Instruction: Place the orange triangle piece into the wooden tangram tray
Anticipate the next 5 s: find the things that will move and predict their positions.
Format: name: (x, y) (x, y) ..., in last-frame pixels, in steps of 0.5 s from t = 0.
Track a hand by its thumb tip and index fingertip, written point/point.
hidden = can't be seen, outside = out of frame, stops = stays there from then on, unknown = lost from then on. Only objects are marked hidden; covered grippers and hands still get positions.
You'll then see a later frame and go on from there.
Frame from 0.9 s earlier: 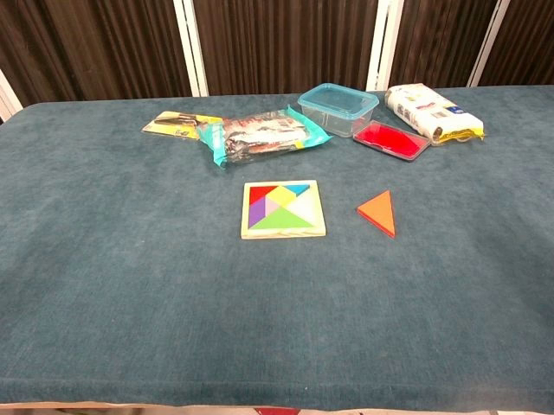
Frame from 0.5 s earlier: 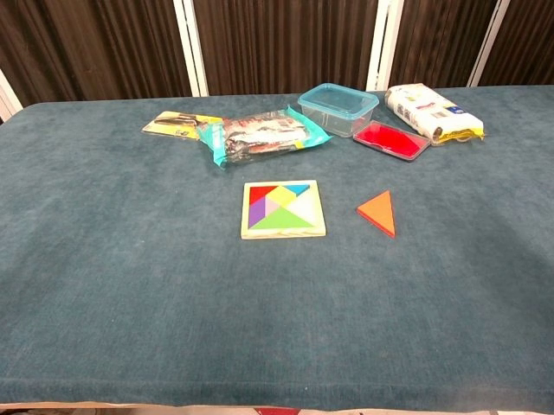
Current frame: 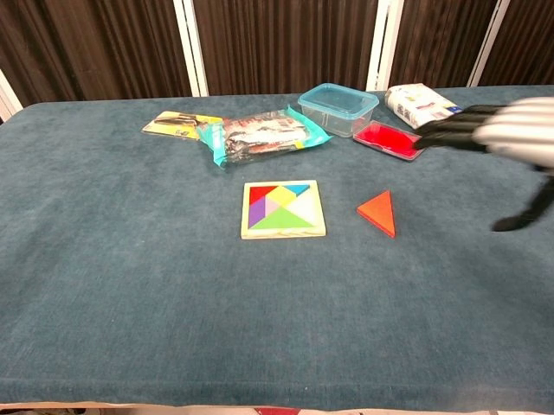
orange triangle piece: (379, 213) (379, 213) (379, 213) (379, 213) (379, 213) (373, 201) (345, 177) (314, 171) (304, 186) (303, 195) (303, 199)
five-fingered robot hand: (494, 227)/(415, 145) (444, 226)/(384, 176) (411, 224)/(368, 194) (400, 225)/(363, 201) (396, 224)/(362, 203) (387, 212)/(356, 190) (357, 188)/(328, 164) (326, 181)/(301, 159) (317, 193)/(292, 173) (316, 202)/(290, 181) (317, 206)/(290, 186)

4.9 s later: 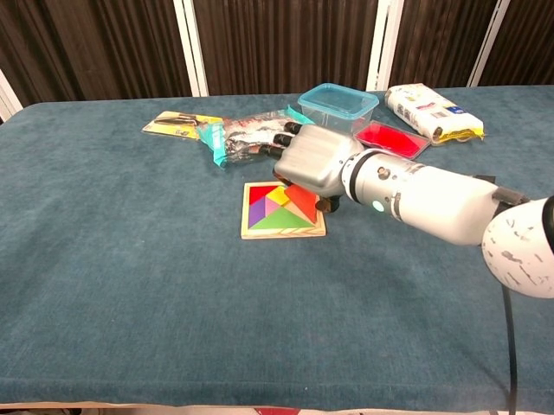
five-fingered robot hand: (317, 206)/(290, 185) (317, 208)/(290, 188) (317, 208)/(291, 188) (319, 206)/(290, 184) (332, 200)/(301, 178) (350, 201)/(320, 179) (353, 204)/(324, 181) (348, 205)/(319, 183) (343, 207)/(314, 185) (343, 198)/(313, 174) (333, 198)/(299, 171)

